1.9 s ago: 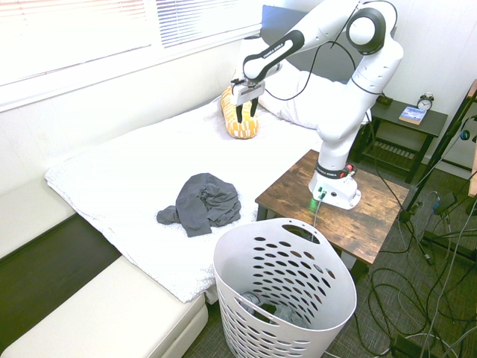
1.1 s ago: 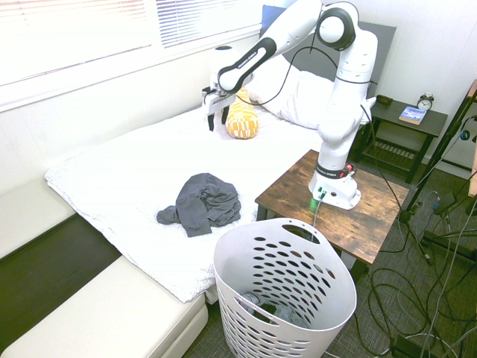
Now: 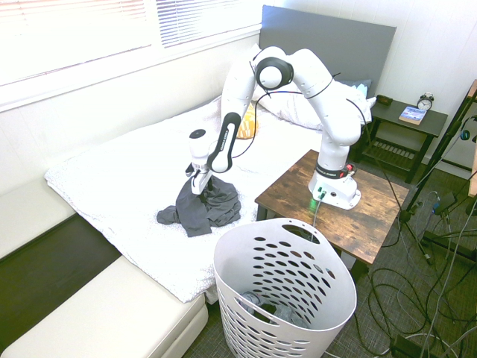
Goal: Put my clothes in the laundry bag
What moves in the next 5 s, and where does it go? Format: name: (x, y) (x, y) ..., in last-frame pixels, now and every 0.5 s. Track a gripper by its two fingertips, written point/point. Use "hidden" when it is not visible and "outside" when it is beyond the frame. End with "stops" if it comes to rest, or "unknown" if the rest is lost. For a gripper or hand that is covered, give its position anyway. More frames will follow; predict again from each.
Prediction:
dark gray garment: (202, 204) (202, 204) (202, 204) (202, 204) (202, 204) (201, 203) (195, 195) (205, 195) (236, 214) (236, 233) (236, 252)
robot gripper: (200, 204)/(208, 192) (207, 213)/(211, 199) (207, 212)/(210, 201) (206, 207)/(208, 203) (205, 202)/(206, 200) (198, 186)/(199, 184) (191, 156)/(192, 154) (214, 142)/(215, 140) (266, 161)/(264, 158) (272, 183)/(269, 176) (278, 205)/(274, 194)

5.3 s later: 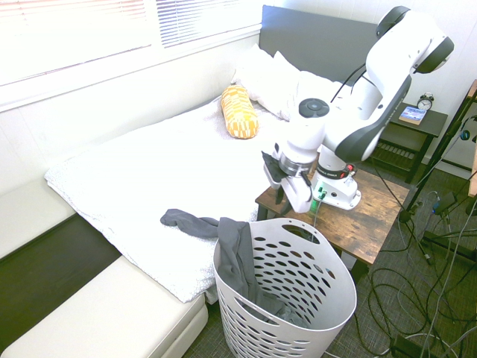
robot gripper: (281, 217)/(277, 204) (248, 218)/(247, 203) (215, 219)/(218, 202) (198, 229)/(201, 212) (193, 242)/(196, 225) (195, 241)/(197, 228) (194, 238)/(195, 231) (192, 234)/(193, 231) (189, 227)/(190, 224) (181, 203)/(182, 200) (193, 187)/(194, 184)

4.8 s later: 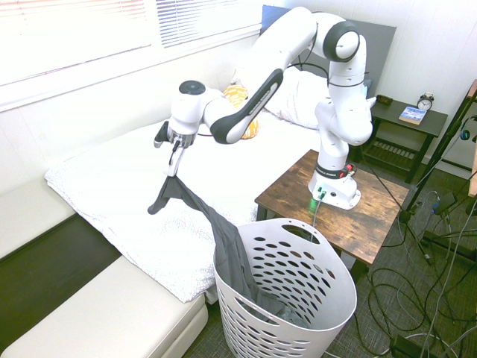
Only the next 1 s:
dark gray garment: (229, 250) (248, 260) (267, 270)
robot gripper: (174, 181)/(174, 178) (223, 195)/(222, 192) (271, 208)/(270, 205)

